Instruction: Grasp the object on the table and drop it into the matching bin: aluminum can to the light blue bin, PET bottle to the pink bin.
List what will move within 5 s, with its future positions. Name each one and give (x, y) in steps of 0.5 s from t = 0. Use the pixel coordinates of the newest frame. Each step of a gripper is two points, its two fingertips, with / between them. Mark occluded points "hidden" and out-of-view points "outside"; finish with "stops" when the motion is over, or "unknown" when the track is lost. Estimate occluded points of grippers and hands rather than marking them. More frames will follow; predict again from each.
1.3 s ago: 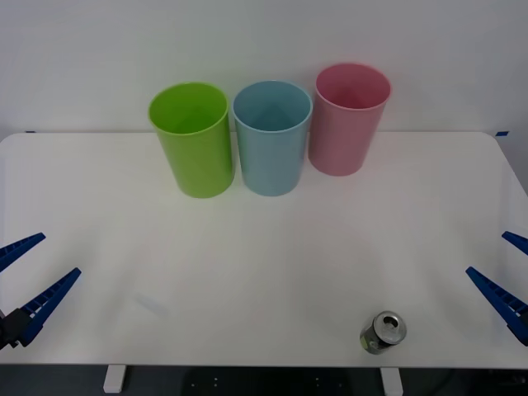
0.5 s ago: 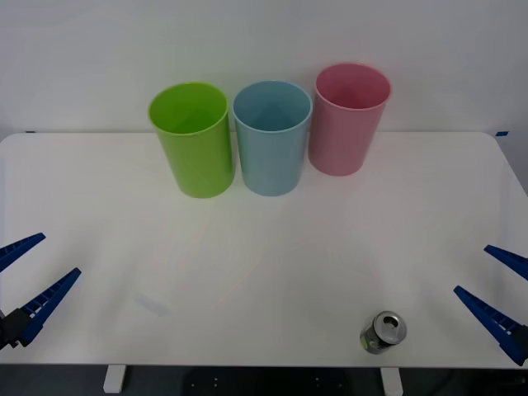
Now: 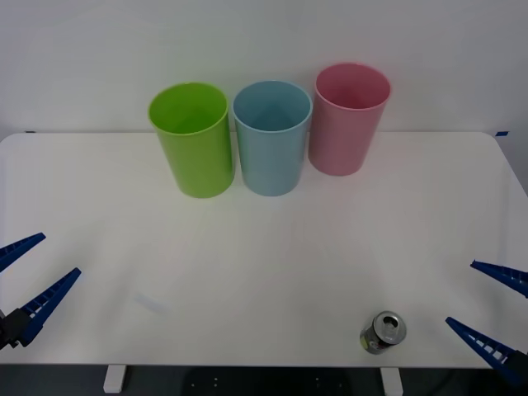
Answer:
black aluminum soda can: (383, 332) (383, 332) (383, 332) (383, 332) (383, 332) (383, 332) (383, 332) (383, 333) (385, 329) (397, 310) (414, 282)
robot's right gripper: (452, 317)/(474, 266) (445, 345)/(459, 289) (430, 362)/(441, 304) (409, 370)/(423, 313) (391, 366)/(408, 313) (369, 361)/(390, 310) (354, 353)/(377, 304) (358, 346)/(375, 310) (366, 327)/(367, 324) (375, 310)/(376, 307) (394, 280)/(396, 277)

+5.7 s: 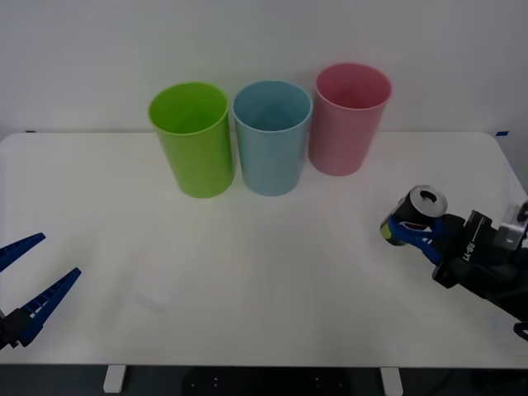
black aluminum soda can: (413, 215) (388, 162) (361, 120) (332, 93) (303, 67) (285, 62) (273, 61) hidden hidden hidden hidden
robot's right gripper: (391, 210)/(393, 207) (365, 155)/(366, 153) (340, 114)/(342, 112) (315, 81)/(317, 80) (285, 61)/(288, 59) (263, 57)/(266, 56) (259, 57)/(261, 56) (246, 64)/(275, 50) (247, 68)/(285, 51) (270, 83)/(307, 61) (302, 123)/(333, 94)

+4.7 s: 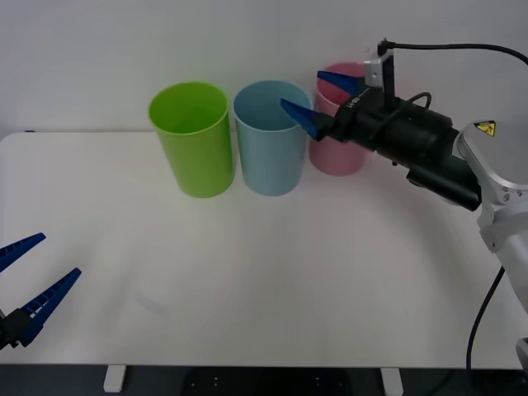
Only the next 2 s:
robot's right gripper: (284, 101)/(318, 76) (315, 142)/(345, 110) (354, 196)/(378, 155) (390, 247)/(413, 200) (422, 290)/(444, 240)

